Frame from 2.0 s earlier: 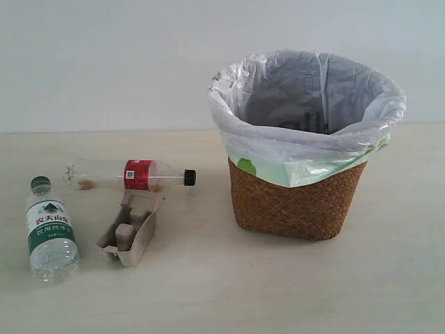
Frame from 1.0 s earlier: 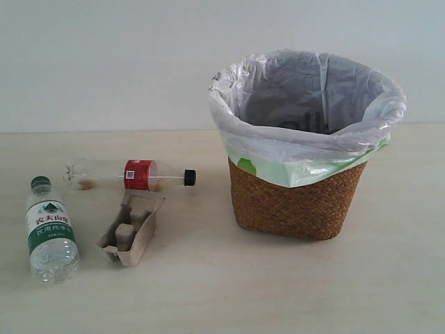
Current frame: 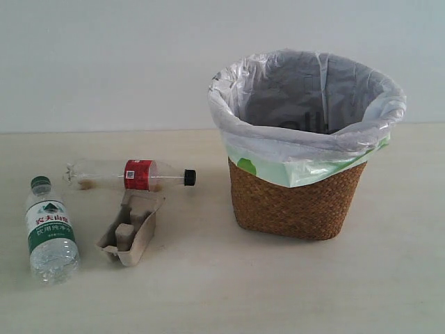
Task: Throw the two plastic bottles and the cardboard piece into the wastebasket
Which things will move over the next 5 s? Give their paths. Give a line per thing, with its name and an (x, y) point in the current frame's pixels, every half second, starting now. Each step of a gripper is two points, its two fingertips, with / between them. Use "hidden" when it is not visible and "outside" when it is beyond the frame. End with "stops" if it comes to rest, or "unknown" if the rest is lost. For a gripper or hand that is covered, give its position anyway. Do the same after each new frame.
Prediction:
green-label water bottle: (50, 231) (50, 231) (48, 230) (38, 227) (33, 225) hidden (79, 60) (207, 34) (279, 120) (307, 154) (307, 154)
robot's left gripper: outside outside/(46, 179) (25, 242)/(82, 222) (41, 256)/(79, 242) (22, 200)/(58, 192) outside outside (225, 3)/outside (190, 59)/(238, 58) (64, 74)/(121, 85) (81, 145)/(128, 163)

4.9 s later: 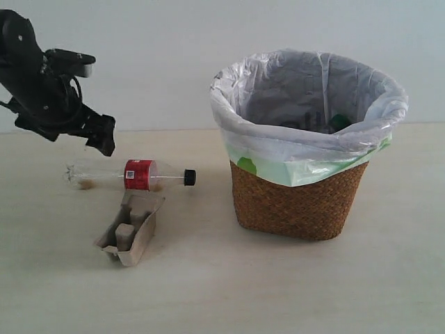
red-label clear bottle: (128, 175) (128, 175) (126, 172) (124, 169) (137, 139) (160, 91) (183, 43) (273, 97) (330, 140) stops
robot's left gripper: (77, 141)/(128, 155) (109, 146)/(120, 175) (128, 152)/(129, 191) (132, 169)/(136, 190) (81, 140)/(96, 158) outside (114, 96)/(141, 95) outside (105, 36)/(152, 41) (81, 167)/(126, 176) (121, 200)/(160, 211)

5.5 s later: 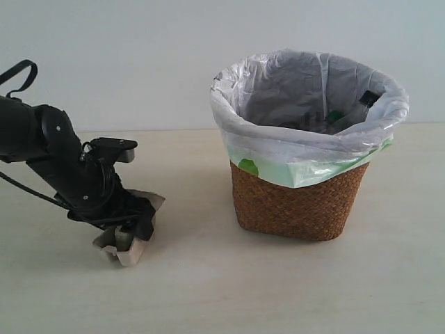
cardboard egg carton piece: (129, 228) hidden hidden hidden (191, 43) hidden hidden hidden hidden hidden hidden
robot's left gripper: (129, 231)/(166, 241) (139, 231)/(154, 237) (21, 67)/(43, 78) outside outside outside outside outside stops

